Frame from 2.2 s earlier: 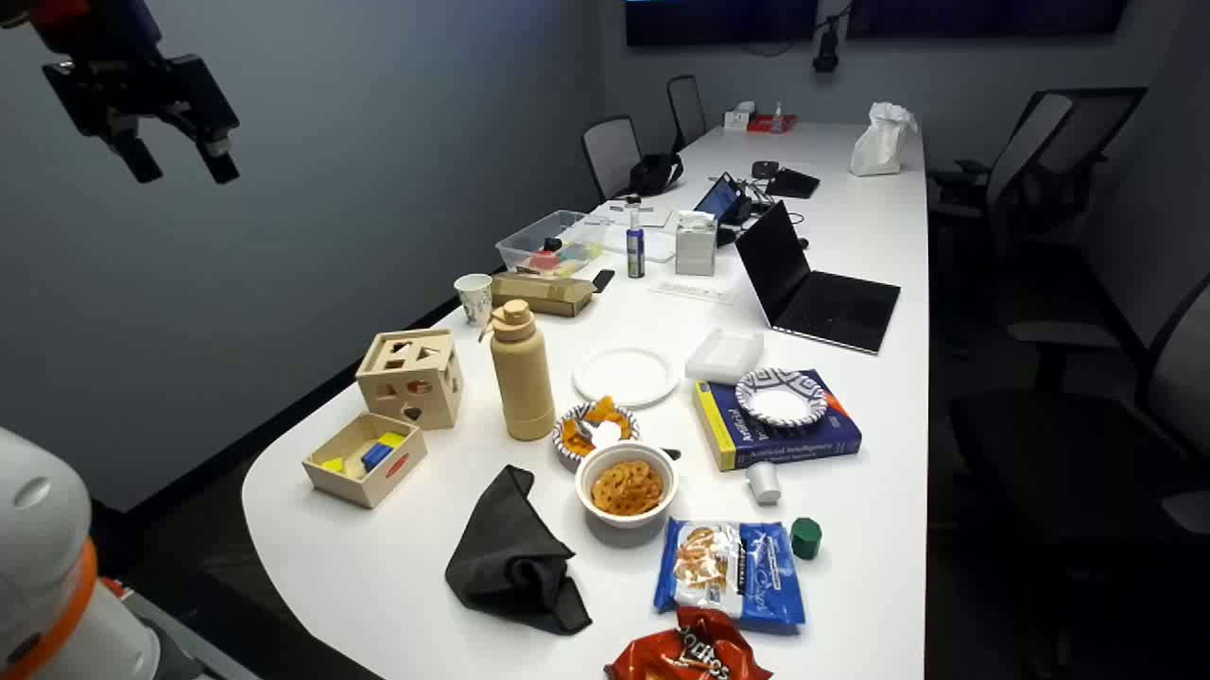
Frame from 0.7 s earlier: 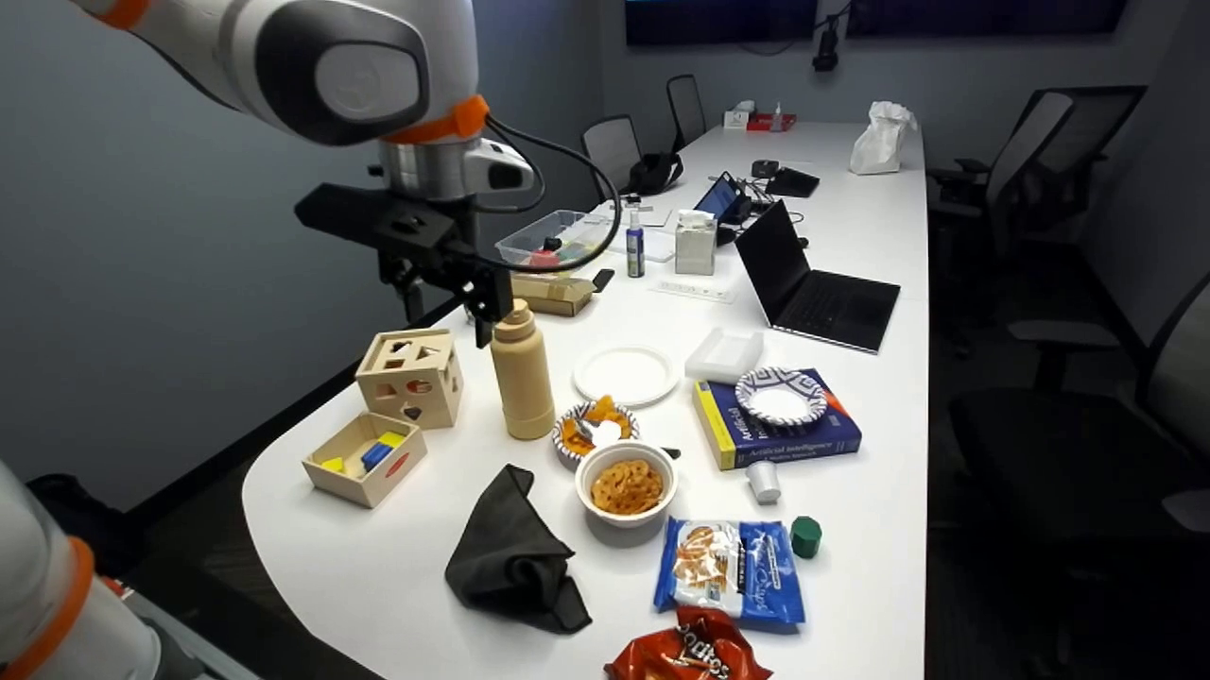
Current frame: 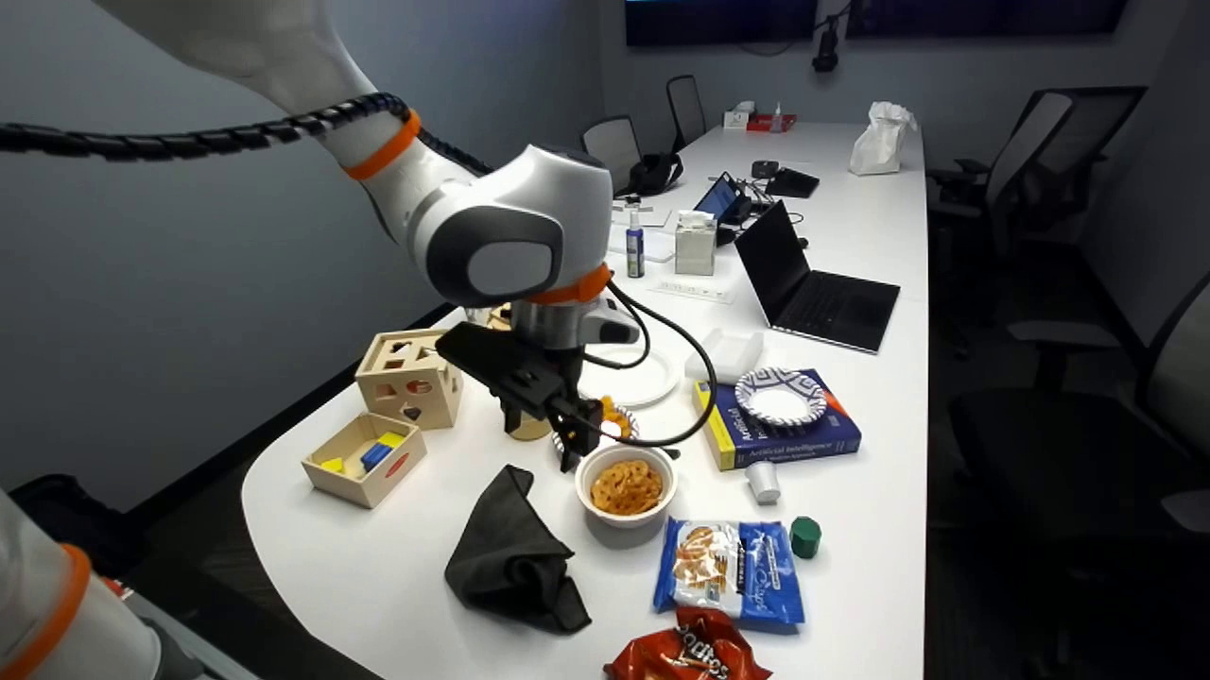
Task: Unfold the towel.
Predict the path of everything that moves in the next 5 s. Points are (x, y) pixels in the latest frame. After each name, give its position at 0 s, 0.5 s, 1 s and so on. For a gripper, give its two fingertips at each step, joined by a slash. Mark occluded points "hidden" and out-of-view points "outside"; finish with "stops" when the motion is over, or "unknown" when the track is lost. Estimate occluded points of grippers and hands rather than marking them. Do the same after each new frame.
black towel: (514, 559) (514, 559) (514, 559) (514, 559) (514, 559) (514, 559) (514, 559) (535, 545) (522, 504) (472, 468) (488, 416)
gripper: (566, 466)/(513, 432) (586, 509)/(543, 465) (598, 544)/(559, 495) (590, 560)/(554, 507) (572, 566)/(539, 512) (555, 569)/(535, 530) (550, 547)/(548, 543) (551, 499)/(550, 498) (524, 453)/(523, 452) (464, 404)/(463, 403) (470, 342)/(468, 341)

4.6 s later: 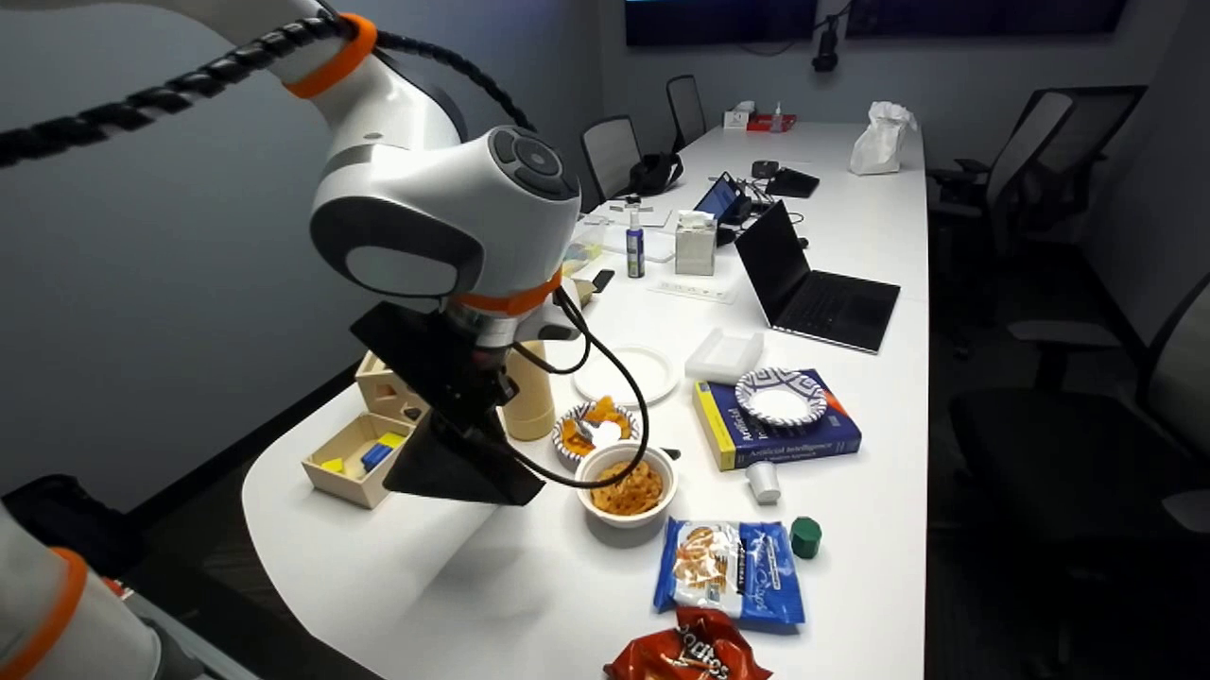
black towel: (461, 461) (495, 404) (510, 397) (518, 404) (496, 447) (444, 449) (412, 445) (414, 478) (413, 506) (440, 489) (502, 458)
gripper: (457, 399)/(456, 397) (484, 335)/(482, 333) (510, 308)/(509, 307) (517, 347)/(516, 346) (487, 397)/(487, 396) (453, 389)/(453, 388) (415, 386)/(414, 385) (401, 415)/(400, 414) (420, 440)/(419, 440) (447, 428)/(447, 428) (501, 404)/(501, 403)

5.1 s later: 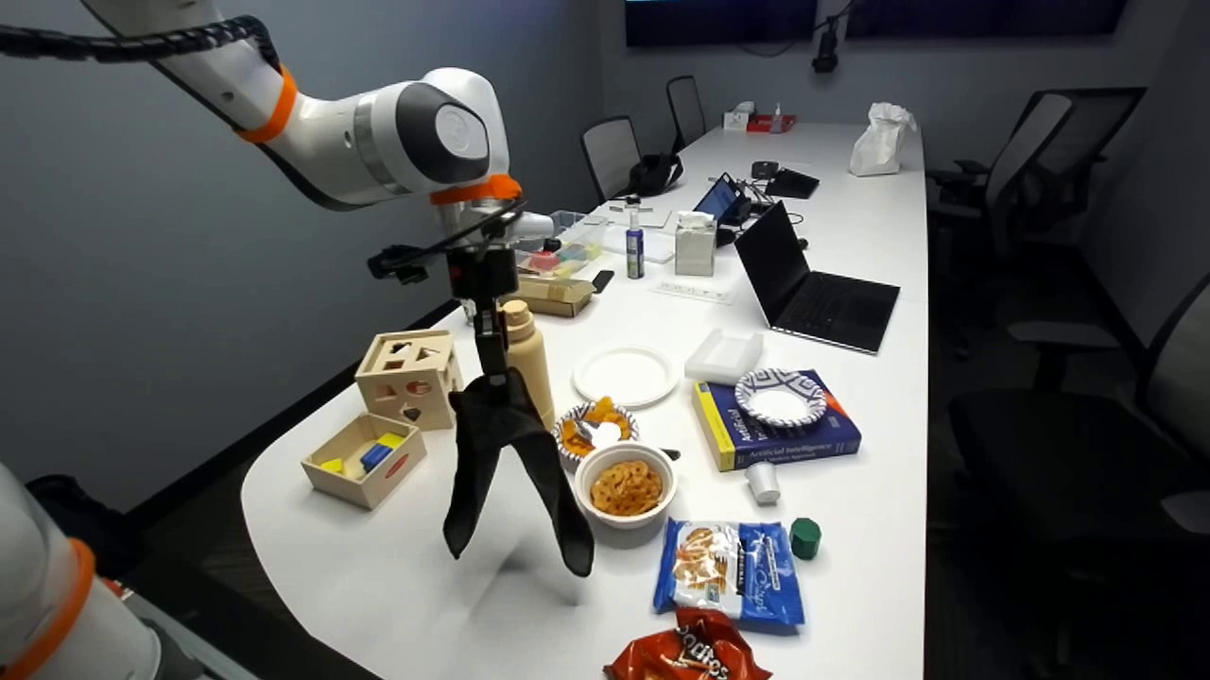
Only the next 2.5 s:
black towel: (510, 453) (527, 413) (533, 379) (522, 381) (511, 436) (501, 492)
gripper: (504, 402)/(504, 401) (508, 368)/(508, 368) (519, 320)/(519, 319) (484, 330)/(484, 329) (459, 372)/(459, 371) (484, 412)/(487, 401)

